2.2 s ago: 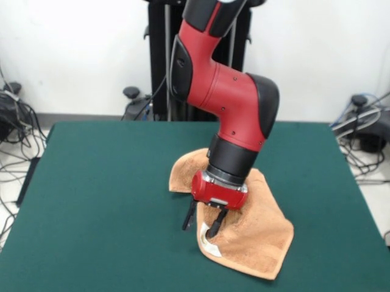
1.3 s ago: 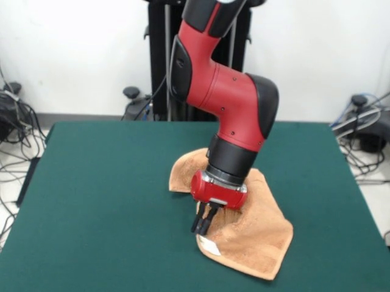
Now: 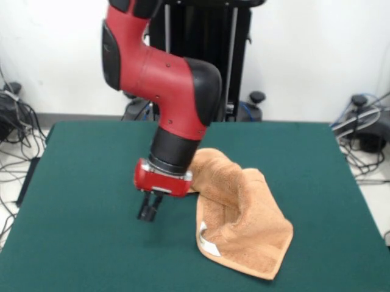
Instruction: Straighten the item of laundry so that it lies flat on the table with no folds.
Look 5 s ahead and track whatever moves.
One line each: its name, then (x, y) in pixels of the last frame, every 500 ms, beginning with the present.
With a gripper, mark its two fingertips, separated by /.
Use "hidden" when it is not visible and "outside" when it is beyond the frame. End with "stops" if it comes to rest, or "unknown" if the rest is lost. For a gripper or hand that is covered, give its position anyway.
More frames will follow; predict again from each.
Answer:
gripper: (150, 222)/(150, 222) (153, 219)/(153, 219) (194, 226)/(194, 226) (192, 231)/(192, 231) (190, 232)/(190, 232) (198, 233)/(198, 233) (192, 232)/(192, 232) (191, 232)/(188, 232) (199, 234)/(180, 231) (199, 235)/(180, 232) (202, 239)/(183, 235)

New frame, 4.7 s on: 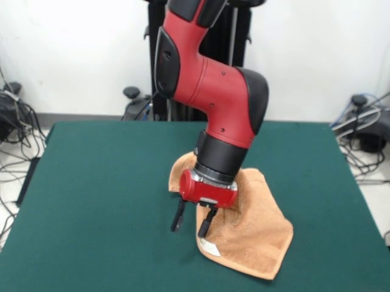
gripper: (200, 236)/(181, 233) (206, 239)/(188, 236) (210, 233)/(193, 229) (209, 233)/(191, 229) (201, 233)/(184, 229) (199, 232)/(181, 229) (203, 231)/(185, 227) (203, 230)/(186, 226) (200, 229)/(183, 225) (198, 232)/(181, 228) (196, 233)/(179, 229)

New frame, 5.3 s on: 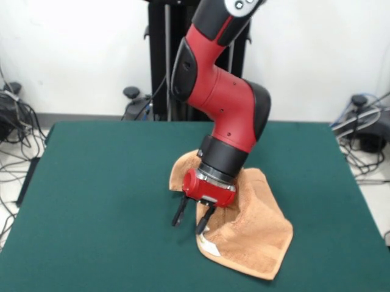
peach towel: (236, 215) (237, 215) (237, 215) (237, 215) (237, 215) (237, 215) (237, 215) (243, 209) (241, 214) stops
gripper: (197, 233)/(180, 228) (206, 232)/(190, 227) (200, 232)/(184, 226) (200, 229)/(184, 223) (201, 221)/(183, 214) (186, 224)/(167, 219) (189, 222)/(170, 218) (236, 216)/(219, 213) (215, 220)/(198, 216) (206, 221)/(189, 218) (206, 222)/(189, 219)

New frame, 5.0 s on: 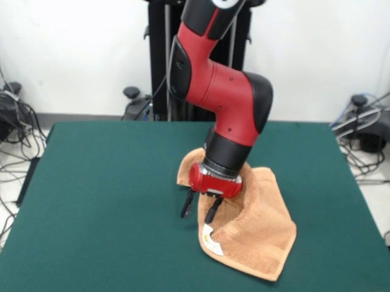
gripper: (206, 222)/(189, 220) (207, 222)/(189, 219) (208, 218)/(190, 215) (212, 227)/(195, 224) (215, 238)/(198, 236) (210, 242)/(193, 240) (209, 244)/(192, 241) (209, 244)/(192, 241) (209, 244)/(192, 241) (207, 244)/(195, 242) (201, 243)/(201, 243)

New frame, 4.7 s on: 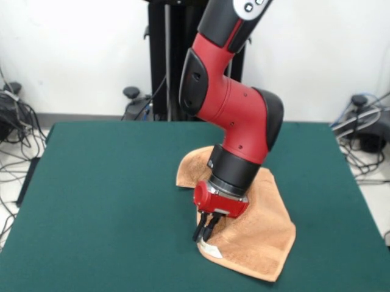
peach towel: (241, 214) (241, 214) (231, 216) (218, 218) (215, 218) (214, 218) (214, 217) (213, 213) (211, 209) (209, 211) (204, 216)
gripper: (201, 243)/(201, 243) (201, 243)/(201, 243) (195, 242)/(195, 242) (172, 228)/(172, 228) (165, 222)/(165, 222) (169, 221)/(169, 221) (173, 213)/(173, 213) (172, 200)/(172, 200) (167, 194)/(167, 194) (171, 198)/(171, 198) (150, 203)/(150, 203)

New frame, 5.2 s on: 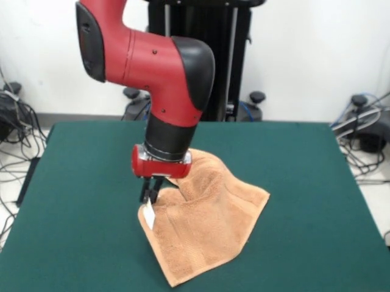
peach towel: (200, 217) (206, 218) (197, 220) (175, 221) (175, 222) (178, 221) (176, 219) (173, 216) (173, 216) (175, 214) (179, 210)
gripper: (151, 203)/(151, 203) (179, 213)/(179, 213) (146, 214)/(146, 214) (116, 205)/(116, 205) (129, 209)/(129, 209) (131, 208)/(131, 208) (124, 197)/(124, 197) (123, 195)/(123, 195) (123, 195)/(123, 195) (123, 189)/(123, 189) (158, 169)/(158, 169)

